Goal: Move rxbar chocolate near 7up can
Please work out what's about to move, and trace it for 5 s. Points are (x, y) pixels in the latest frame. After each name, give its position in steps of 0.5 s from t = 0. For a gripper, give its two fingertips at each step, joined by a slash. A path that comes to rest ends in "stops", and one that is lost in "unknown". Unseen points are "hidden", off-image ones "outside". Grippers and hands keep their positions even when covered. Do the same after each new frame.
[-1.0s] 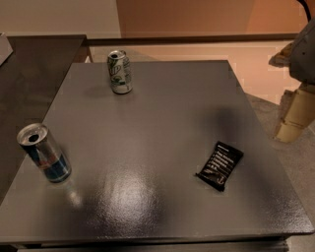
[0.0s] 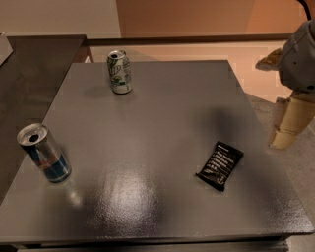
black rxbar chocolate bar: (220, 166) (220, 166) (220, 166) (220, 166) (220, 166) (220, 166) (218, 161) (214, 155) (207, 146) (190, 127) (172, 104)
robot gripper: (255, 66)/(271, 150) (230, 87)/(262, 173) (212, 105)/(257, 184) (200, 118)/(253, 190) (194, 123)/(249, 193) (197, 142)/(234, 187) (204, 155)/(221, 177) (207, 153)/(215, 165) (202, 147)/(206, 152) (184, 128)/(187, 132) (165, 105)/(168, 109)

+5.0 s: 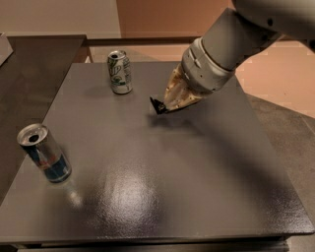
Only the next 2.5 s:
black rxbar chocolate bar: (172, 104) (162, 87) (154, 80) (149, 81) (147, 87) (145, 93)
robot gripper: (165, 105)/(168, 109) (154, 88)/(157, 92) (146, 81)/(149, 84) (140, 77)/(147, 86) (136, 68)/(152, 94) (132, 59)/(157, 103)

